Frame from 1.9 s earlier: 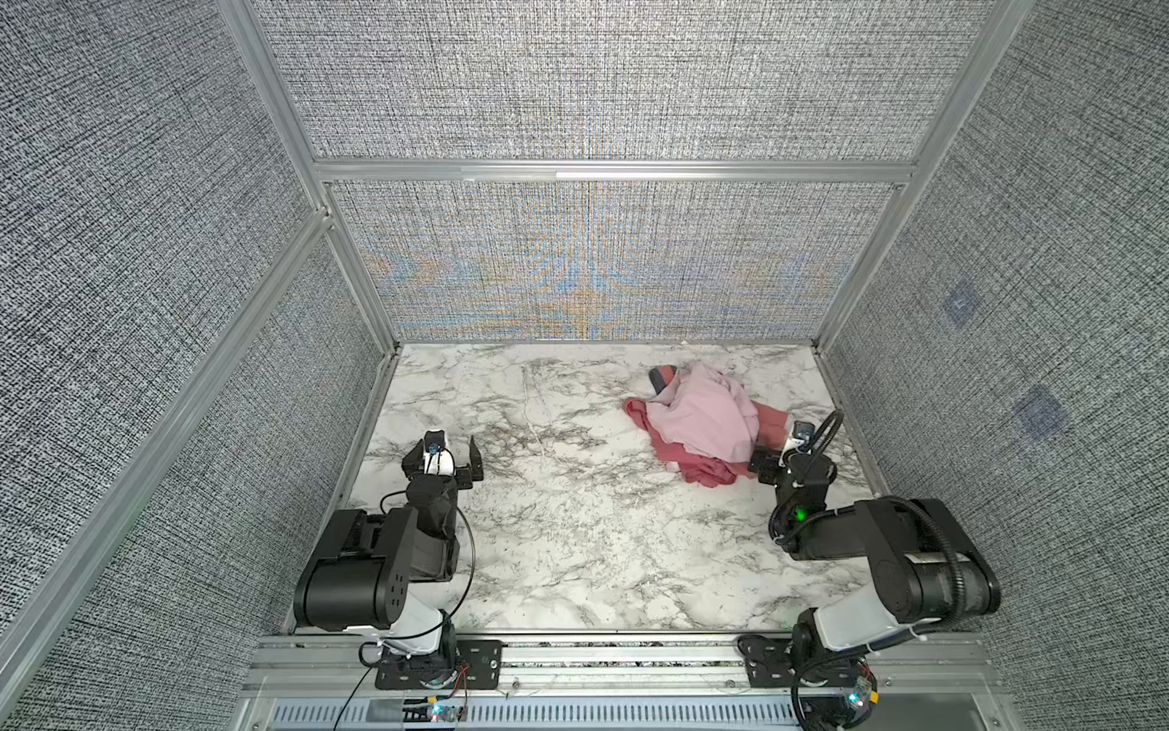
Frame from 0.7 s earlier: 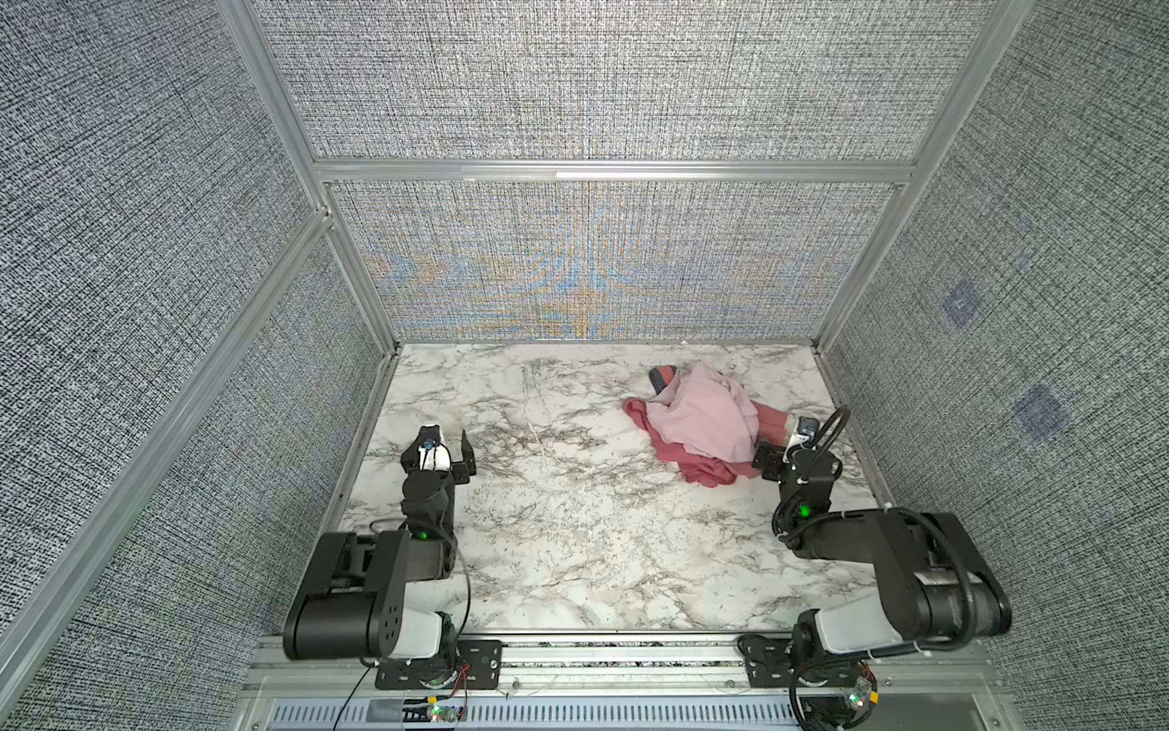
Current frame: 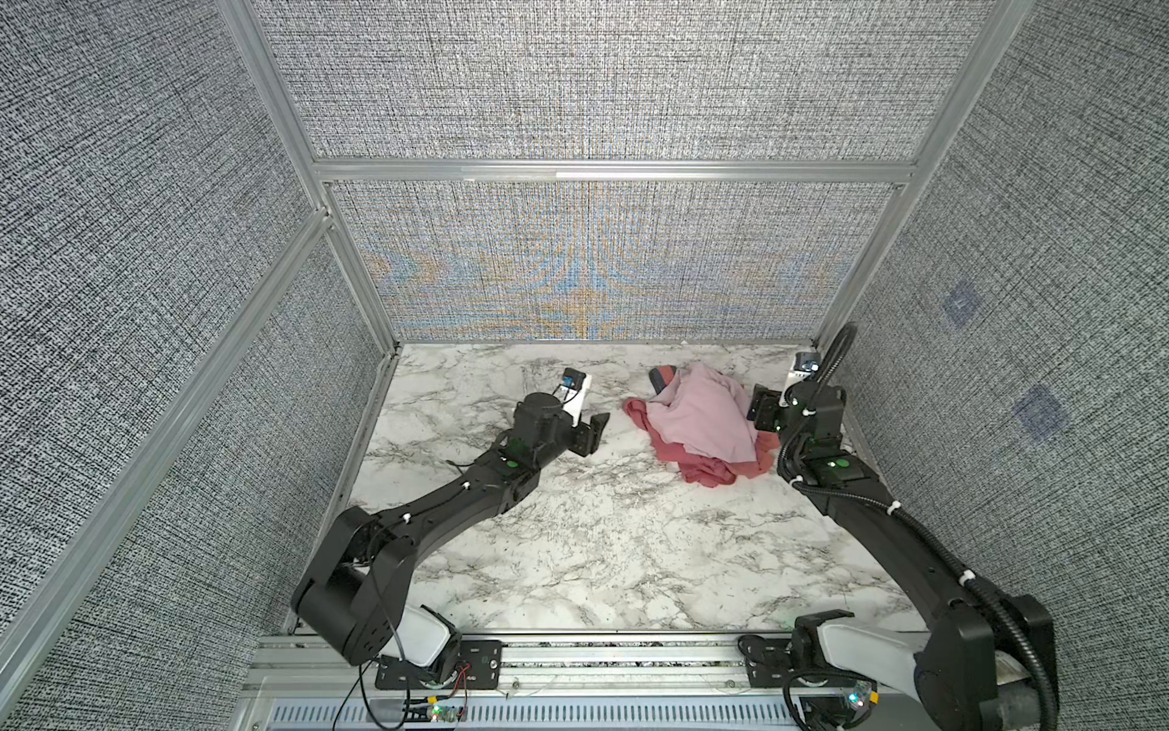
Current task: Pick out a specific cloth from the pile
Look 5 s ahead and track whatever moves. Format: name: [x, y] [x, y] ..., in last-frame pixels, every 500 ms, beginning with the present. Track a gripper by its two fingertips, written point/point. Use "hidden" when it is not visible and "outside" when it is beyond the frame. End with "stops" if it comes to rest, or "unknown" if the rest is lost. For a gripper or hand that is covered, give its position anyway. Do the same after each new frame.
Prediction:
dark red cloth: [685, 446] [685, 446] [685, 446] [685, 446] [688, 444] [695, 433] [708, 410] [735, 380] [713, 367] [634, 398] [562, 438]
robot's left gripper: [580, 403]/[607, 414] [602, 412]/[627, 420] [567, 413]/[595, 416] [550, 417]/[578, 417] [546, 418]/[574, 418] [540, 408]/[568, 407] [523, 413]/[552, 411] [513, 415]/[542, 412] [486, 395]/[519, 389] [431, 400]/[468, 391] [415, 426]/[452, 415]
robot's right gripper: [758, 386]/[796, 392] [709, 461]/[733, 462] [680, 469]/[698, 469] [681, 472]/[693, 472] [692, 456]/[692, 456] [745, 376]/[745, 376] [774, 316]/[774, 316] [807, 231]/[807, 231] [764, 208]/[764, 208] [665, 241]/[665, 241] [522, 317]/[522, 317]

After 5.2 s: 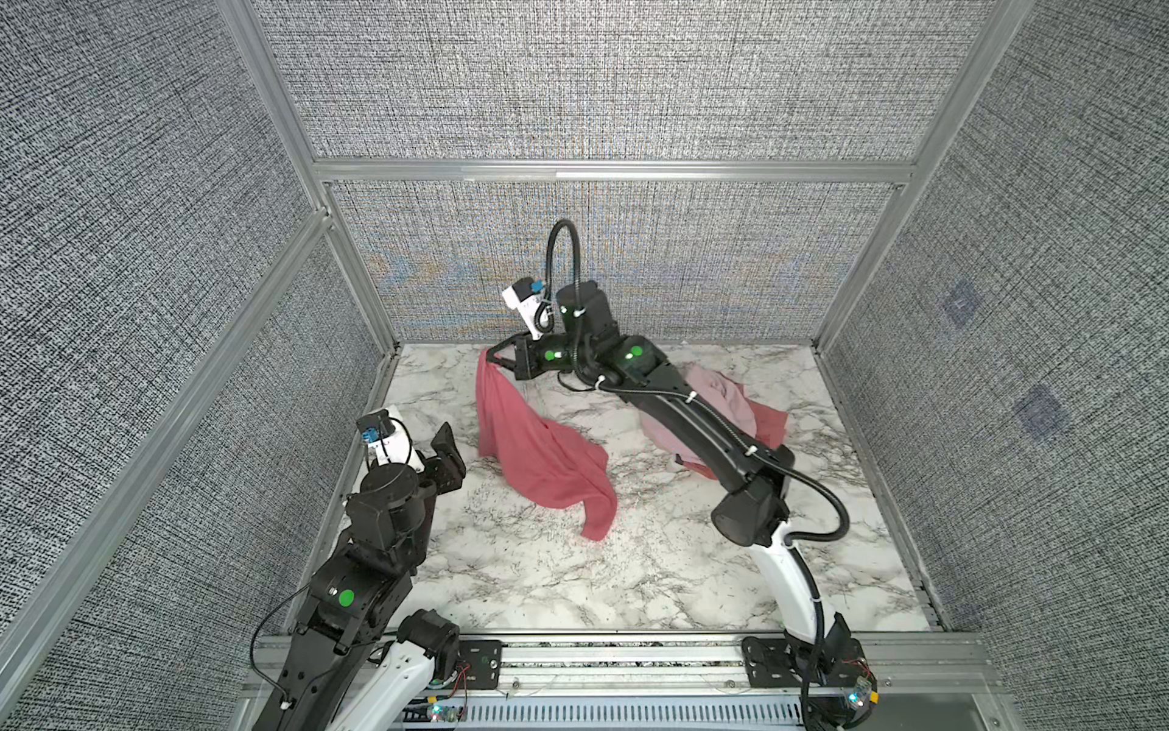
dark red cloth: [539, 451] [521, 471] [517, 468] [517, 468] [516, 468] [513, 468] [513, 467] [513, 461] [515, 459] [499, 461] [494, 464]
robot's left gripper: [412, 436]/[449, 425] [417, 447]/[453, 437] [472, 446]/[504, 443] [541, 475]/[567, 478] [587, 506]/[610, 513] [593, 516]/[615, 523] [601, 521]/[602, 521] [624, 447]/[626, 448] [523, 395]/[525, 395] [440, 433]/[442, 432] [429, 442]/[431, 441]
robot's right gripper: [488, 354]/[488, 353] [447, 423]/[463, 419] [515, 400]/[532, 396] [633, 400]/[654, 399] [671, 415]/[693, 416] [680, 422]/[702, 423] [684, 420]/[705, 422] [686, 417]/[708, 420] [685, 414]/[706, 418] [680, 404]/[701, 407] [677, 404]/[698, 408]

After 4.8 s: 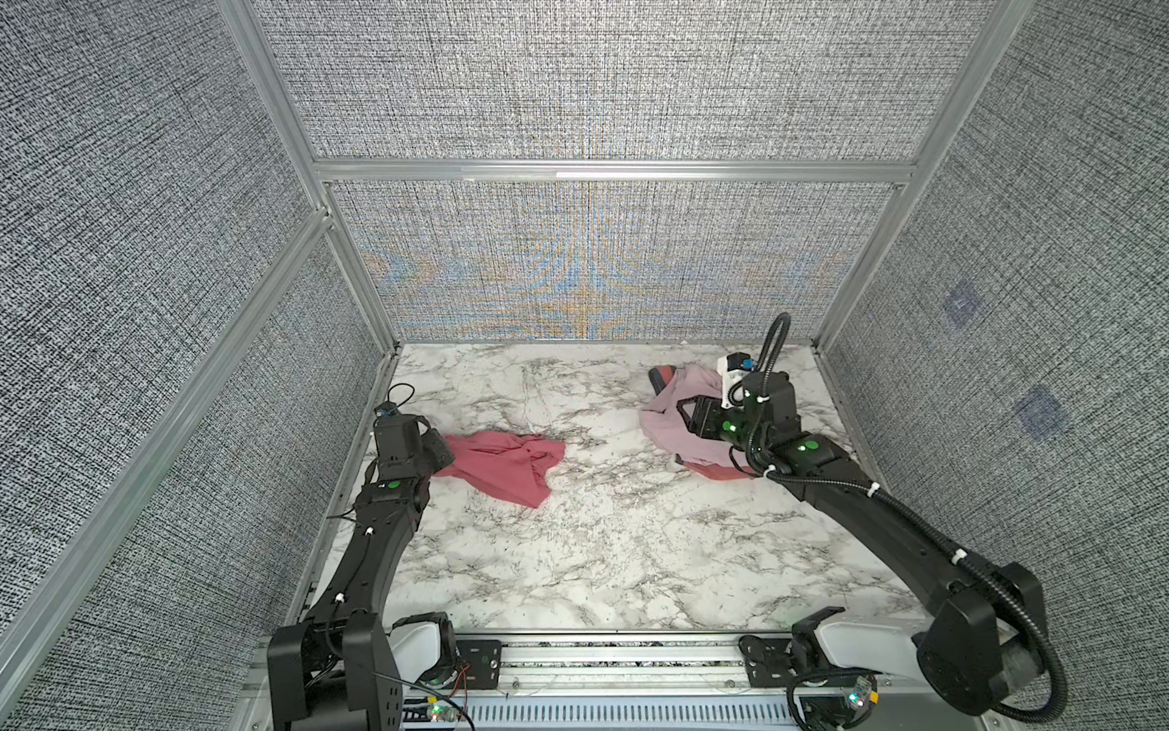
robot's left gripper: [430, 444]/[432, 443] [425, 444]/[427, 443] [409, 436]/[431, 420] [520, 428]/[544, 426] [549, 438]/[571, 441] [550, 453]/[569, 458] [557, 449]/[559, 450] [543, 403]/[545, 403] [471, 464]/[474, 463] [461, 488]/[464, 487] [454, 479]/[466, 472]

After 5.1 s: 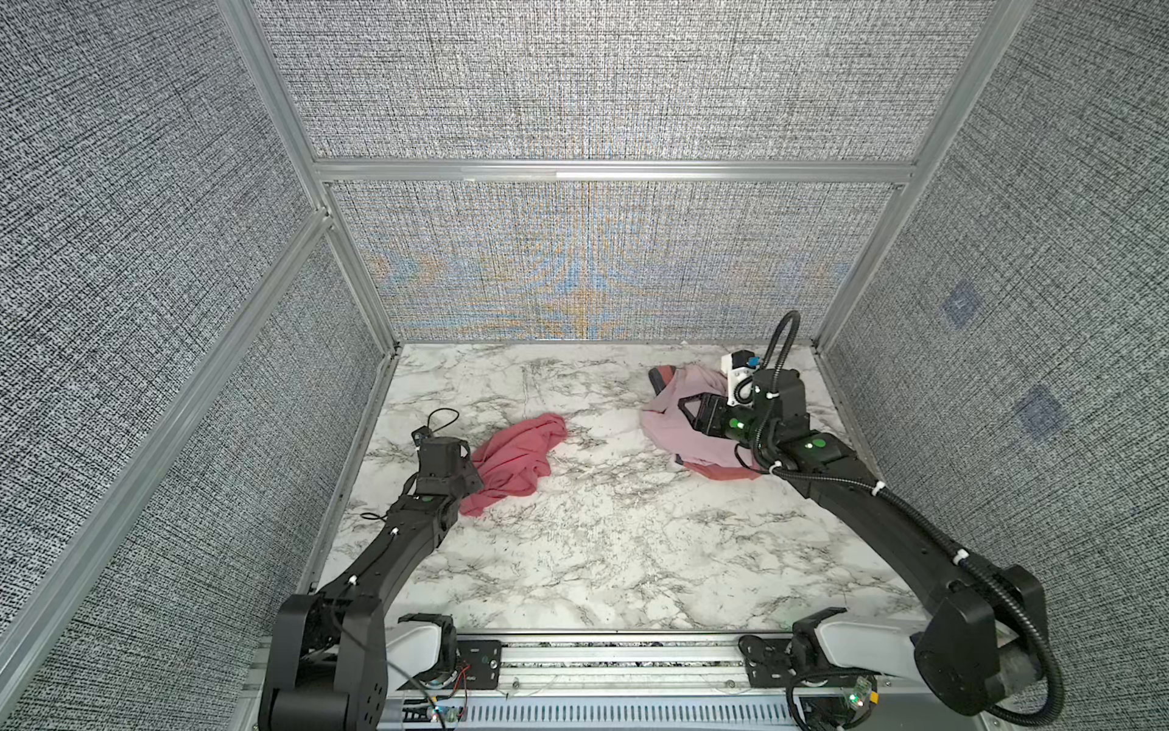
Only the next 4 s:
dark red cloth: [511, 459] [511, 459] [511, 459] [499, 455] [461, 432] [452, 426] stops
robot's left gripper: [451, 476]/[466, 468] [466, 449]/[484, 444] [520, 451]/[536, 449] [507, 446]/[520, 442] [461, 418]/[473, 411] [454, 414]/[472, 407] [434, 421]/[467, 418] [422, 450]/[456, 446] [431, 439]/[466, 437]
robot's right gripper: [680, 402]/[699, 405] [679, 402]/[698, 406] [679, 404]/[698, 408] [676, 400]/[696, 405] [676, 389]/[696, 394] [715, 386]/[741, 390] [772, 442]/[804, 448] stops

